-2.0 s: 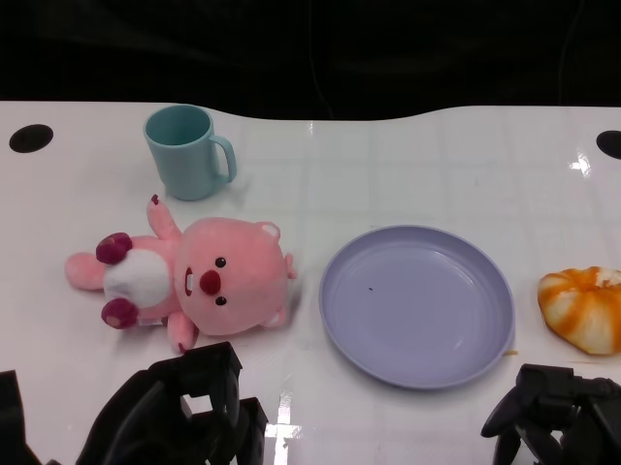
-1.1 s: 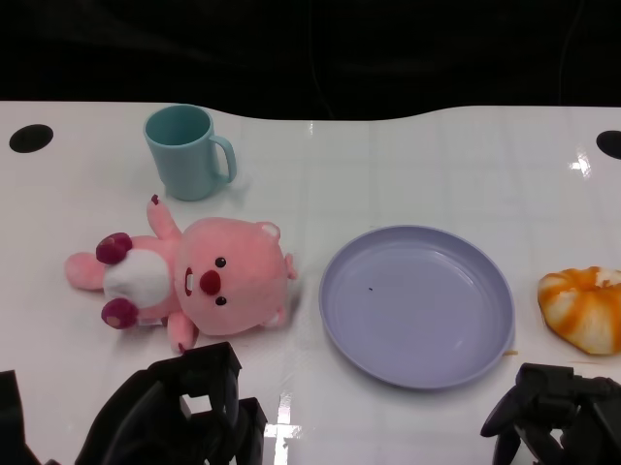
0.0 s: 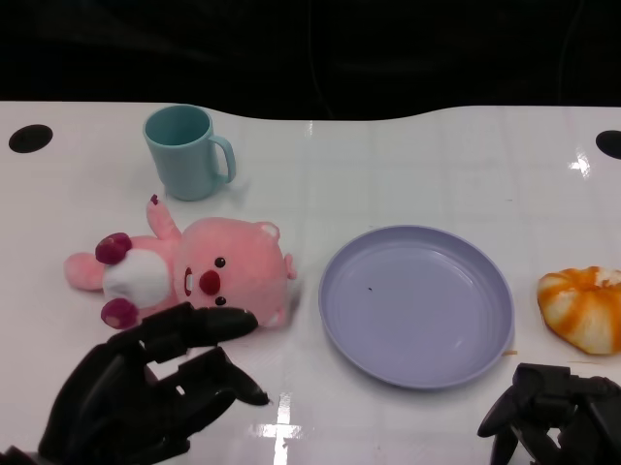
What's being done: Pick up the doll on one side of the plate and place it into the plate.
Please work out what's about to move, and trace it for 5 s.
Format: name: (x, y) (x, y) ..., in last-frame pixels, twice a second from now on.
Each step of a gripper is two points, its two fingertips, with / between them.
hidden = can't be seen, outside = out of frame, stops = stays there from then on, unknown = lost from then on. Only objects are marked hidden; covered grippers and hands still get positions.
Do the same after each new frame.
pink plush doll: (190, 275) (190, 275) (190, 275) (190, 275) (189, 272) (188, 267) (190, 264) (193, 270) (206, 266) (227, 246) (271, 236)
left gripper: (268, 401)/(256, 322) (215, 361)/(232, 234) (195, 351)/(211, 208) (172, 329)/(190, 204) (162, 315)/(180, 222) (155, 303)/(173, 244) (155, 298)/(176, 253) (158, 302)/(180, 251) (169, 300)/(190, 237) (191, 281)/(210, 210) (234, 271)/(253, 196)

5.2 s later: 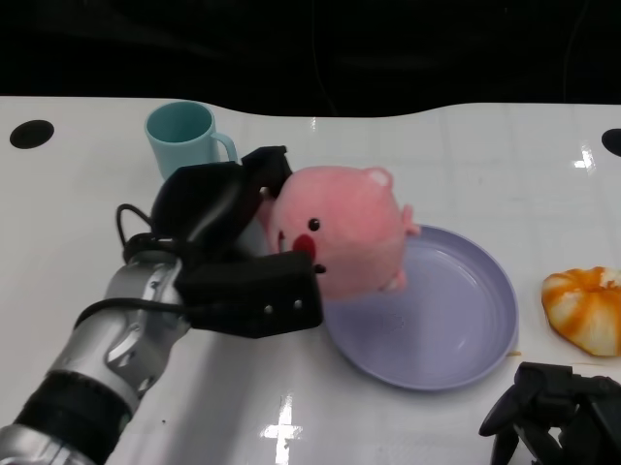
pink plush doll: (295, 235) (357, 246) (412, 260) (411, 270) (407, 283) stops
left gripper: (257, 269)/(278, 194) (319, 280)/(340, 203) (376, 294)/(396, 218) (387, 296)/(415, 200) (400, 299)/(436, 177) (385, 310)/(418, 177) (366, 320)/(394, 190) (323, 327)/(355, 244) (258, 328)/(290, 319) (258, 422)/(248, 376) (263, 459)/(239, 403)
right gripper: (496, 463)/(480, 433) (489, 463)/(473, 435) (482, 463)/(466, 437) (480, 463)/(462, 438) (480, 463)/(462, 438) (487, 463)/(470, 437) (493, 463)/(477, 436) (495, 463)/(478, 432) (493, 463)/(476, 434) (493, 463)/(477, 436) (499, 463)/(484, 438)

